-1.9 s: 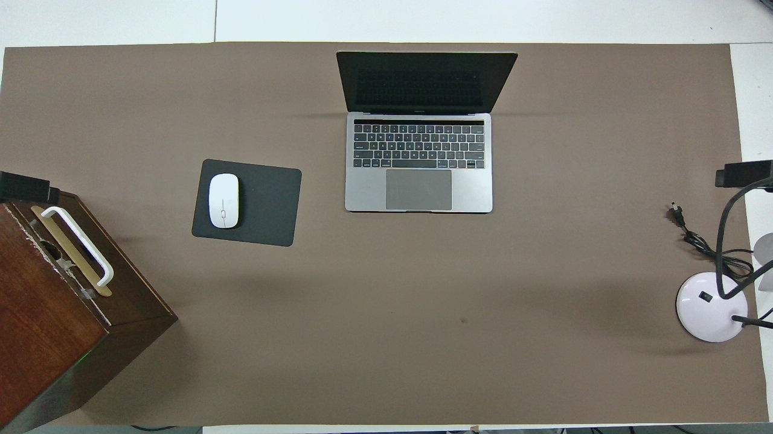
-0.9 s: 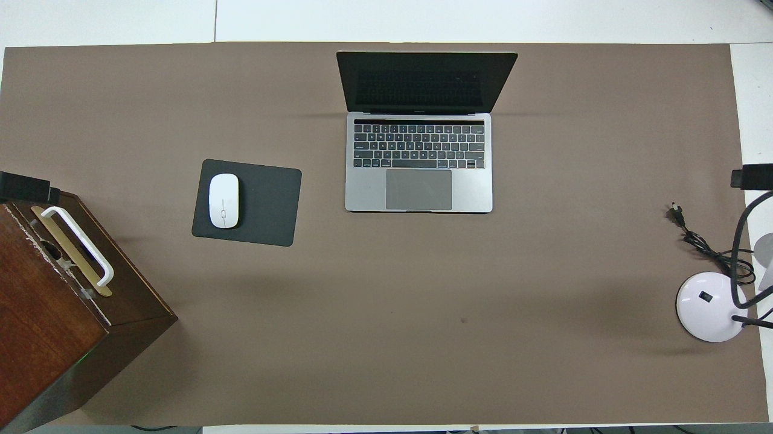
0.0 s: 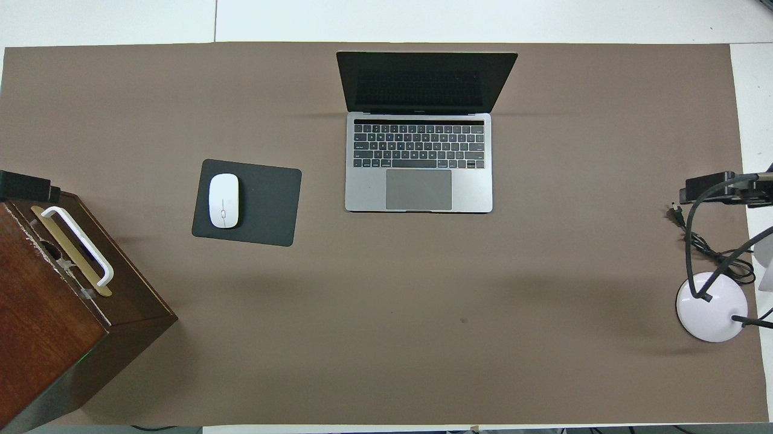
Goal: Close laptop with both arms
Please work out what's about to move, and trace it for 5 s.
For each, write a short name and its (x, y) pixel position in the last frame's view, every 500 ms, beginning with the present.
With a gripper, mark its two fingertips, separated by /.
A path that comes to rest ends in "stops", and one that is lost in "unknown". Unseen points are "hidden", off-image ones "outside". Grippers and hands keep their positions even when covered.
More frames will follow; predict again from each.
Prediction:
robot's left gripper: (49, 192)/outside (42, 189)/(22, 189) (31, 159)/(30, 159) (104, 136)/(103, 136) (195, 145)/(195, 145) (282, 170)/(281, 170) (317, 169)/(316, 169) (339, 173)/(338, 173) (358, 184)/(358, 184) stops
robot's right gripper: (748, 203)/(685, 200) (749, 209)/(685, 206) (748, 209)/(685, 206) (748, 209)/(685, 206) (735, 176)/(683, 174) (684, 103)/(673, 104) (630, 44)/(630, 44) (562, 12)/(561, 12) (498, 12)/(497, 12) (462, 23)/(461, 23) (464, 15)/(463, 15)

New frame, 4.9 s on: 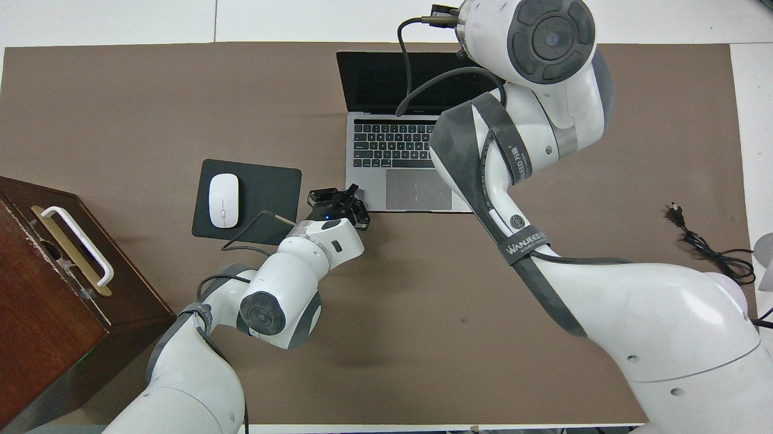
silver laptop: (422, 130) (422, 130) (422, 130) (422, 130) (422, 131) (422, 138) (422, 145) (421, 154) (420, 161) stops
robot's right gripper: (464, 17)/(464, 17) (452, 15)/(452, 15) (442, 20)/(441, 20) (438, 24)/(437, 24) (422, 44)/(422, 44) (415, 57)/(414, 57) (410, 77)/(409, 77) (412, 88)/(411, 88) (412, 110)/(411, 110) (406, 130)/(406, 130) (405, 137)/(405, 137)

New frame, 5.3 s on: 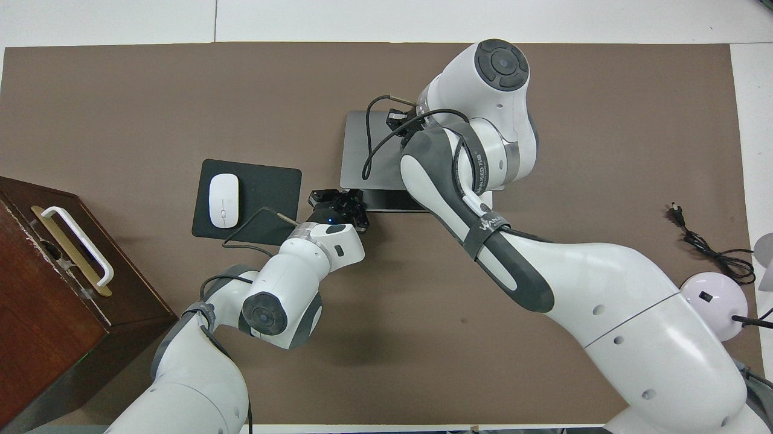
robot's left gripper: (354, 188)/(353, 188) (354, 188)/(353, 188) (354, 188)/(353, 188) (354, 188)/(354, 188) (353, 188)/(353, 188) (329, 188)/(328, 187) (277, 193)/(277, 193) (137, 183)/(112, 178) (23, 166)/outside (41, 158)/outside (60, 161)/outside
robot's right gripper: (405, 139)/(404, 139) (405, 141)/(404, 141) (405, 142)/(404, 142) (412, 149)/(412, 149) (453, 130)/(452, 130) (586, 101)/(553, 105) (748, 54)/(678, 98) outside/(708, 181) (770, 183)/(700, 193) (761, 184)/(690, 192) (757, 188)/(686, 194)

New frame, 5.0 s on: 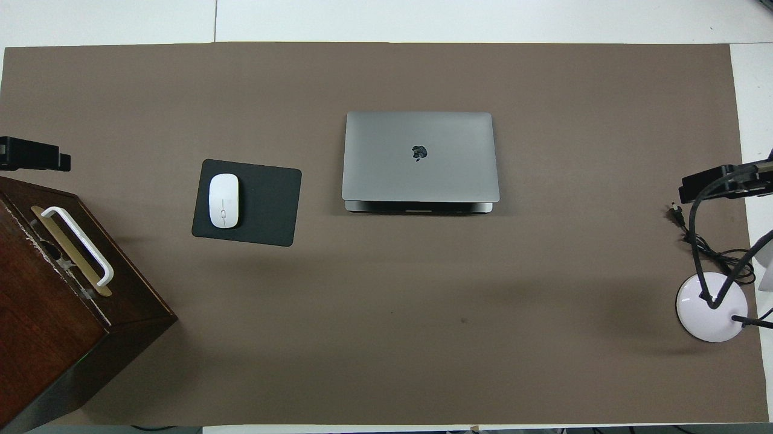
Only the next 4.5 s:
robot's left gripper: (61, 161)/outside (64, 161)/outside (61, 161)/outside (60, 163)/outside (64, 182)/outside stops
robot's right gripper: (757, 188)/(686, 194) (737, 188)/(671, 194) (739, 187)/(673, 193) (739, 184)/(672, 190) (739, 183)/(672, 190) (737, 182)/(671, 189) (736, 183)/(670, 190) stops

